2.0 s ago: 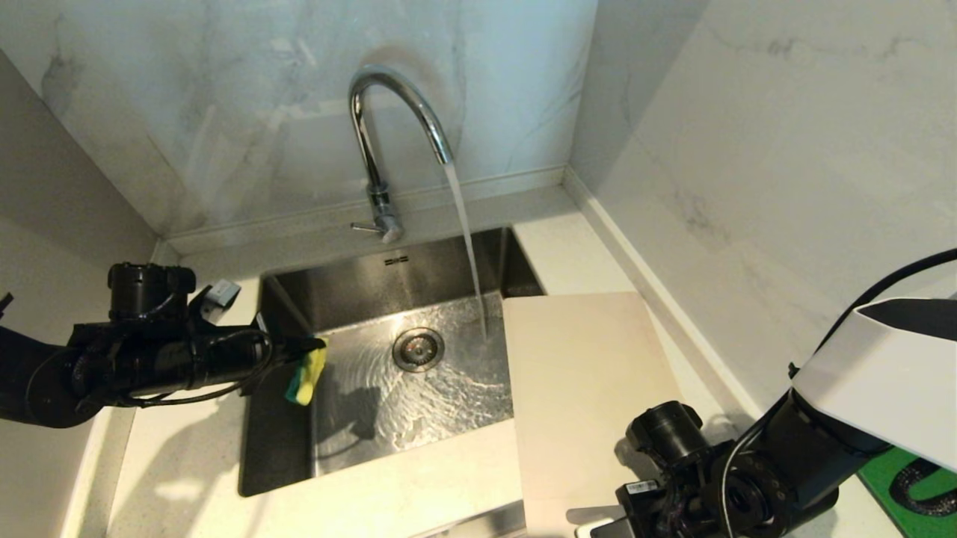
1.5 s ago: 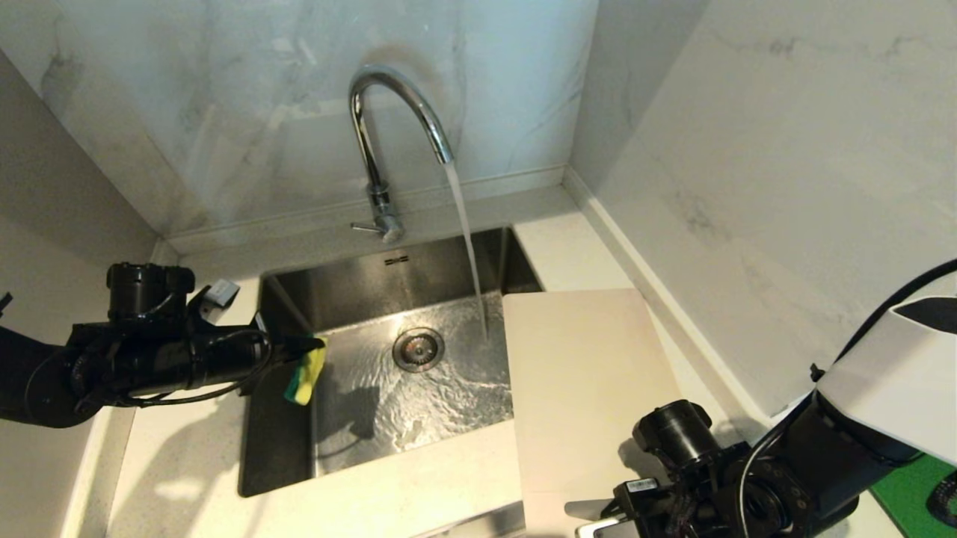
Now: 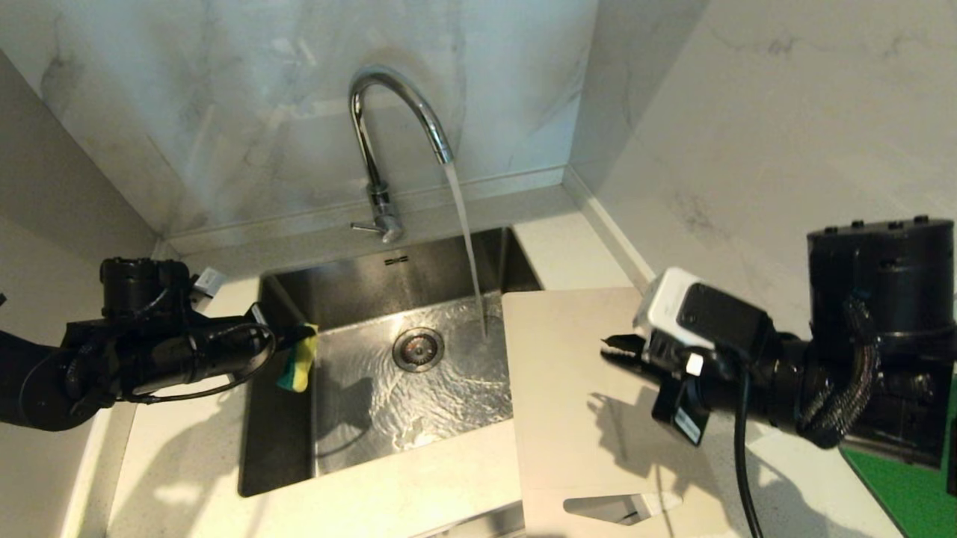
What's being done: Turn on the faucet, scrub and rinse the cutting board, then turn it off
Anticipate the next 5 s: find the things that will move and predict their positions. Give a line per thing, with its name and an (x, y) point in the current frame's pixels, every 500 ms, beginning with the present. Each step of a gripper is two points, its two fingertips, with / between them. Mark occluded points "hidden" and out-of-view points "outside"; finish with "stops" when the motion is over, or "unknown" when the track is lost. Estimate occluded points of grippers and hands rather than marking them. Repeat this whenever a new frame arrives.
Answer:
green and yellow sponge: (298, 360) (290, 356) (283, 353) (281, 353) (283, 356) (285, 359) (286, 360) (273, 357) (245, 366) (230, 374) (218, 381)
robot's left gripper: (307, 337)/(309, 336) (288, 328)/(290, 327) (287, 328)/(288, 326) (290, 330)/(291, 329) (293, 335)/(294, 334) (295, 339)/(297, 338) (297, 338)/(298, 337) (284, 335)/(286, 335) (263, 343)/(264, 343) (219, 356)/(221, 356) (211, 369)/(222, 367)
robot's right gripper: (609, 364)/(615, 349) (670, 141)/(671, 140) (829, 110)/(832, 109) outside outside outside outside outside stops

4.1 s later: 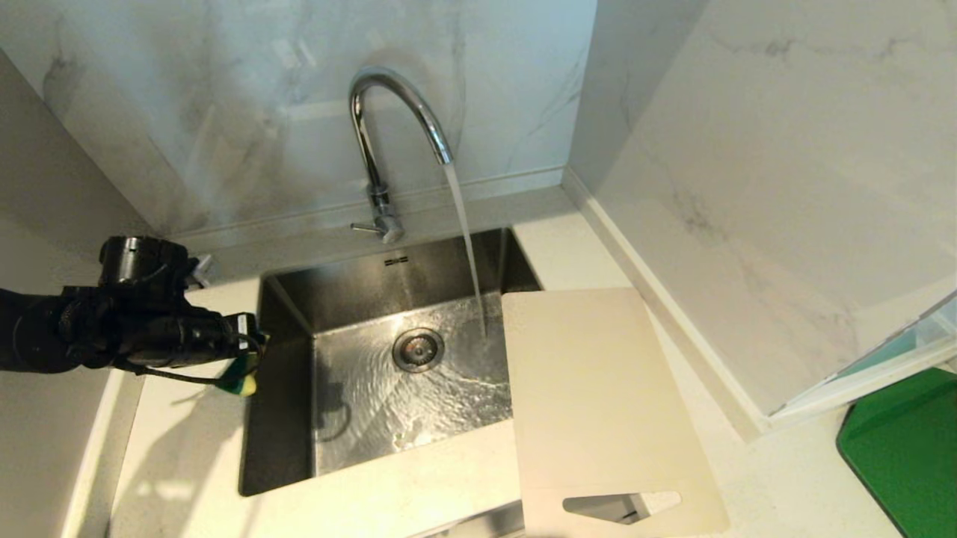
green and yellow sponge: (241, 368) (228, 375) (216, 381) (206, 386) stops
robot's left gripper: (256, 343)/(258, 343) (217, 358)/(219, 357) (208, 369)/(224, 367) (180, 356)/(227, 349) (235, 277)/(257, 274) (301, 224)/(302, 224) (343, 194)/(344, 194) (371, 202)/(372, 202) (382, 220)/(383, 219) (386, 222)/(387, 222) (376, 216)/(377, 216)

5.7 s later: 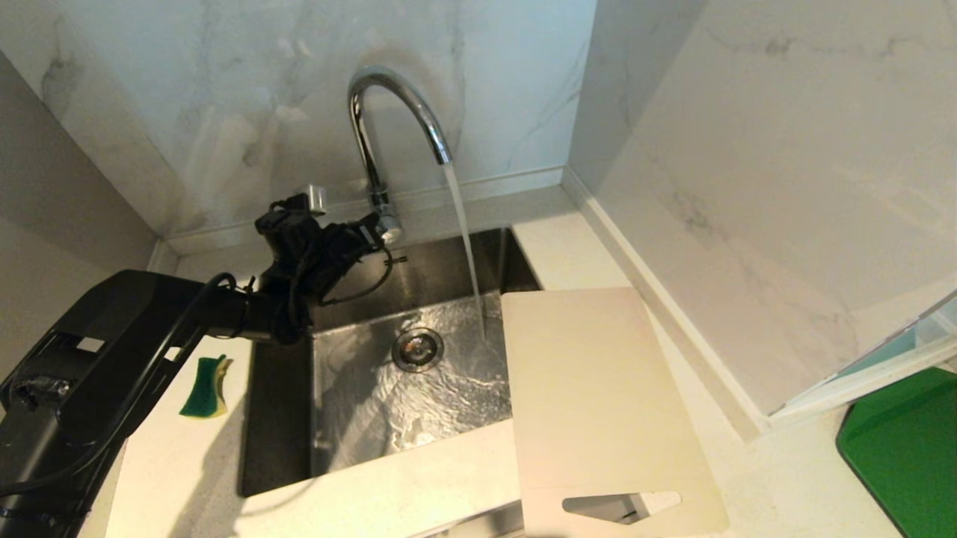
robot's left gripper: (367, 217)/(368, 217) (353, 213)/(354, 213) (348, 210)/(349, 210) (352, 176)/(352, 176) (264, 118)/(265, 118) (146, 30)/(147, 30) outside outside outside outside outside

